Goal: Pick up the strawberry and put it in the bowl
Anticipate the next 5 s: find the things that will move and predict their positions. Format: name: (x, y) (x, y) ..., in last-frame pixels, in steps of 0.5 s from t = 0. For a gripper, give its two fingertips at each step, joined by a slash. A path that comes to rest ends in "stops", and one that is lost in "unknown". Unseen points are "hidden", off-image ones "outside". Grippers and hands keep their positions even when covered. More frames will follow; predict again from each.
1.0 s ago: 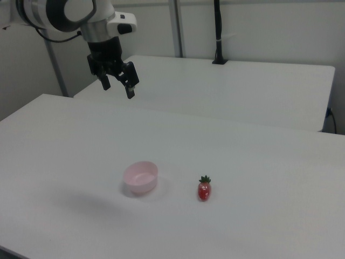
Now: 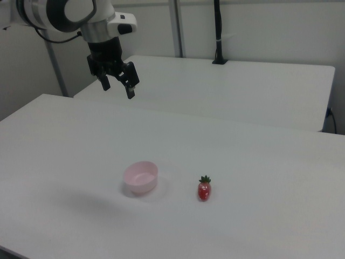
red strawberry: (204, 189) (204, 189) (204, 189) (204, 189) (204, 189) (204, 188) (197, 183) (169, 166) (148, 157) (142, 169) (139, 175)
gripper: (131, 97)/(109, 90) (136, 97)/(111, 93) (175, 124)/(146, 123) (204, 167)/(176, 166) (213, 184)/(188, 183) (216, 194)/(196, 193) (211, 193)/(200, 191) (191, 167)/(180, 166) (150, 163)/(139, 162) (153, 175)/(137, 174) (160, 159)/(134, 156)

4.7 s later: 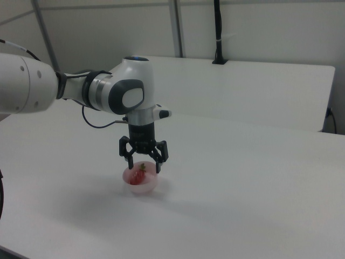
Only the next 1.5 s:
gripper: (157, 173)/(134, 170) (156, 138)/(131, 134) (125, 104)/(102, 98) (128, 99)/(107, 93)

